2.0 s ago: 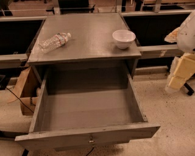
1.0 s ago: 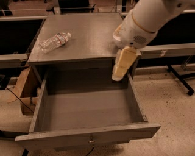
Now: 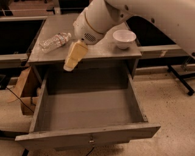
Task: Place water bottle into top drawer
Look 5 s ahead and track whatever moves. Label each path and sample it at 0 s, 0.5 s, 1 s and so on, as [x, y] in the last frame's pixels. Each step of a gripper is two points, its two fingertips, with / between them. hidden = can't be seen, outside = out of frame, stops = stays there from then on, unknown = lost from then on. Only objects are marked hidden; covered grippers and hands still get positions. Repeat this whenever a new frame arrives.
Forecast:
robot gripper: [68, 69]/[67, 65] [66, 67]/[66, 63] [62, 61]/[61, 57] [56, 56]/[55, 52] [52, 60]/[51, 55] [53, 52]/[52, 48] [53, 45]/[52, 40] [53, 46]/[52, 42] [53, 48]/[53, 43] [50, 50]/[48, 43] [46, 51]/[44, 43]

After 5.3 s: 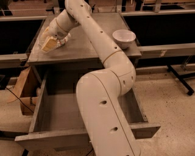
clear plastic water bottle: [55, 43] [54, 43] [53, 43] [53, 43] [55, 42] [58, 39] [62, 43] [67, 49] [71, 55] [66, 71] [65, 79]
robot gripper: [44, 52]/[41, 43] [43, 53]/[41, 44] [43, 53]/[41, 44] [43, 53]/[41, 43] [44, 50]/[42, 40] [46, 47]/[45, 36] [49, 49]/[48, 37] [53, 54]/[52, 42] [57, 59]/[56, 47] [49, 76]/[50, 64] [47, 84]/[49, 75]

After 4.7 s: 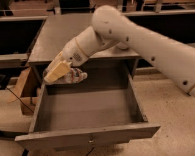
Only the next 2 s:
clear plastic water bottle: [64, 76] [66, 81] [68, 83] [71, 83] [74, 83]
robot gripper: [46, 81]/[48, 70] [47, 86]/[49, 77] [50, 88]/[52, 80] [54, 88]/[55, 81] [57, 89]/[58, 82]

